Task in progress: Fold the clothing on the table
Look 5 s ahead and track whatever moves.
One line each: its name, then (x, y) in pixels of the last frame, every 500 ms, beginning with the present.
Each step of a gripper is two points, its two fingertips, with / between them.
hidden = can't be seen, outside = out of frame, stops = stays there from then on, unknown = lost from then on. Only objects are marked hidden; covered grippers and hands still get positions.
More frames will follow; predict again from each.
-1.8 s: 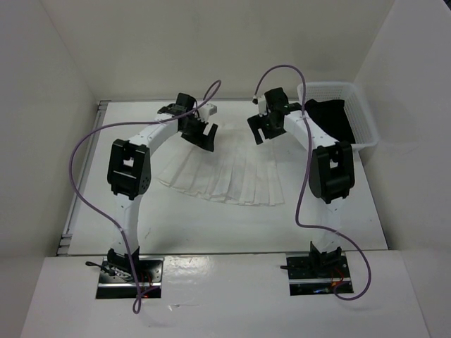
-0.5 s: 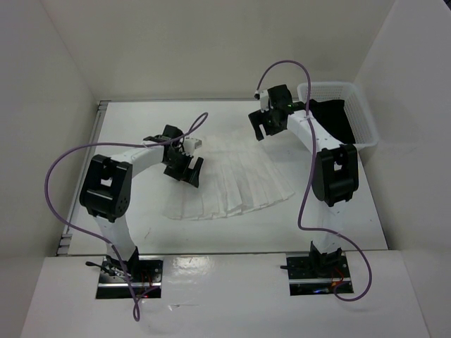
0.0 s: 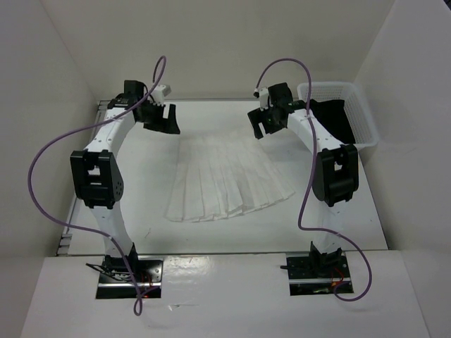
white pleated skirt: (223, 177) (223, 177) (223, 177) (224, 178) (227, 181) stops
robot's left gripper: (165, 130)/(181, 133) (179, 142)/(188, 142) (179, 144)/(188, 143) (184, 140)/(190, 139) (183, 150)/(189, 148) (167, 155)/(174, 152) (182, 157)/(188, 153) (184, 149)/(189, 146) (184, 148)/(189, 146) (178, 155)/(184, 151) (189, 152)/(190, 152)

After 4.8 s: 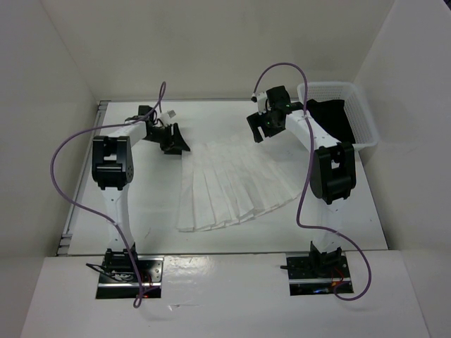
white pleated skirt: (230, 184) (227, 179) (228, 178) (233, 184) (233, 184) (233, 184) (232, 185) (225, 175) (222, 168) (223, 165) (219, 157)
robot's left gripper: (184, 154)/(190, 150) (190, 149)/(190, 149) (187, 143)/(187, 143) (191, 152)/(191, 152) (191, 153)/(191, 153) (191, 153)/(191, 153) (192, 154)/(192, 154) (191, 141)/(191, 141) (196, 128)/(196, 128) (193, 122)/(193, 122) (192, 112)/(192, 112)
robot's right gripper: (255, 140)/(271, 133) (255, 140)/(271, 132) (256, 132)/(269, 129) (254, 133)/(262, 131) (253, 134)/(261, 132) (253, 134)/(258, 133) (248, 136)/(249, 135) (253, 133)/(253, 133) (260, 112)/(260, 112) (261, 122)/(261, 122) (261, 123)/(261, 123)

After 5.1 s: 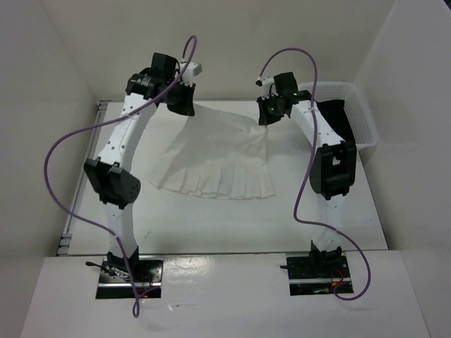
white pleated skirt: (218, 156) (223, 170) (221, 162) (220, 159) (221, 162) (222, 165) (222, 172) (221, 175) (216, 169) (217, 183) (225, 199)
robot's left gripper: (194, 114)/(194, 114) (188, 144)/(188, 144) (189, 111)/(189, 111) (189, 117)/(189, 117) (189, 128)/(189, 128) (179, 124)/(179, 124) (179, 144)/(179, 144) (174, 132)/(174, 132) (170, 133)/(170, 133) (169, 166)/(169, 166) (179, 188)/(179, 188)
robot's right gripper: (261, 123)/(261, 123) (260, 130)/(260, 130) (262, 129)/(262, 129) (260, 126)/(260, 126) (262, 129)/(262, 129) (262, 125)/(262, 125) (260, 138)/(260, 138) (257, 130)/(257, 130) (256, 130)/(256, 130) (257, 149)/(257, 149) (265, 163)/(265, 163)

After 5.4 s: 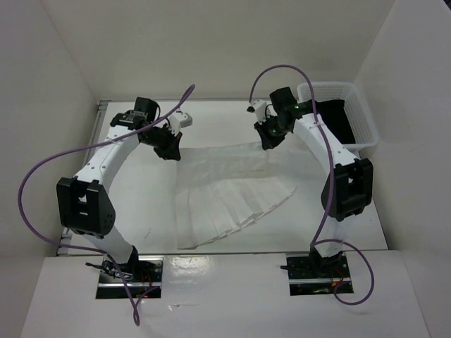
white pleated skirt: (225, 191) (226, 169) (227, 162) (234, 179) (241, 197) (236, 182) (227, 149) (234, 157) (247, 161) stops
robot's left gripper: (180, 158)/(180, 158) (183, 136)/(183, 136) (183, 128)/(183, 128) (195, 172)/(195, 172) (199, 201)/(199, 201) (187, 152)/(187, 152) (187, 115)/(187, 115) (185, 147)/(186, 148) (191, 178)/(195, 182) (196, 159)/(202, 164) (209, 158)/(216, 162)
robot's right gripper: (265, 147)/(265, 147) (268, 125)/(268, 125) (270, 112)/(270, 112) (274, 137)/(274, 137) (280, 164)/(280, 164) (269, 142)/(269, 142) (266, 102)/(266, 102) (273, 131)/(273, 131) (272, 148)/(289, 134) (264, 150)/(281, 136) (269, 169)/(287, 156)

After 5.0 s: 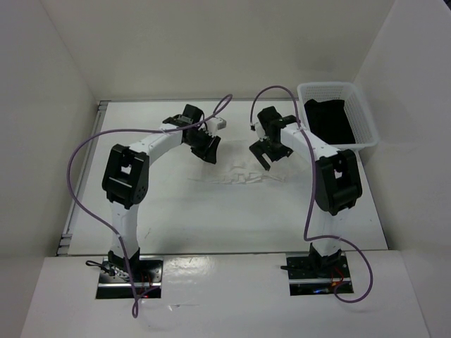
white pleated skirt: (247, 161) (246, 161) (236, 164) (224, 169) (217, 171) (215, 172) (215, 172) (215, 173) (215, 173) stops
robot's left gripper: (209, 158)/(216, 162) (209, 162)/(216, 166) (199, 175)/(206, 179) (186, 184)/(191, 187) (172, 184)/(183, 189) (158, 163)/(173, 167) (163, 171)/(173, 171) (168, 170)/(175, 169) (173, 171)/(179, 171) (175, 174)/(175, 174) (172, 178)/(172, 178)
robot's right gripper: (269, 169)/(287, 156) (273, 171)/(292, 161) (275, 160)/(294, 153) (270, 159)/(289, 151) (268, 160)/(286, 152) (268, 159)/(287, 151) (273, 158)/(292, 149) (273, 159)/(292, 150) (272, 161)/(291, 152) (271, 163)/(289, 154) (253, 159)/(268, 152)

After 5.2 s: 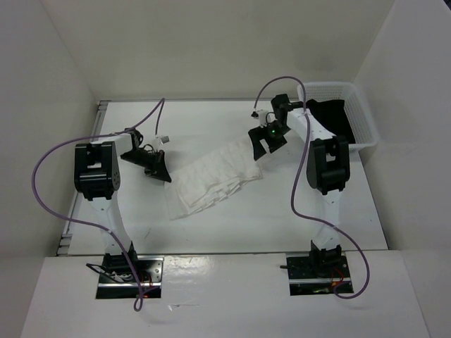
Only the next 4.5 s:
white pleated skirt: (214, 177) (214, 177) (214, 177) (214, 177) (213, 178) (213, 178) (212, 179) (213, 176) (213, 173) (204, 174)
robot's left gripper: (171, 181)/(171, 181) (170, 181)/(170, 181) (170, 181)/(170, 181) (170, 181)/(170, 181) (170, 181)/(170, 181) (170, 181)/(170, 181) (170, 181)/(170, 181) (170, 181)/(170, 181) (171, 173)/(171, 173) (174, 171)/(174, 171)
robot's right gripper: (256, 159)/(270, 153) (264, 155)/(279, 149) (262, 155)/(275, 150) (259, 157)/(271, 152) (253, 162)/(263, 157) (252, 164)/(258, 161) (252, 165)/(254, 164) (253, 166)/(253, 166) (255, 151)/(255, 151) (227, 154)/(227, 154)

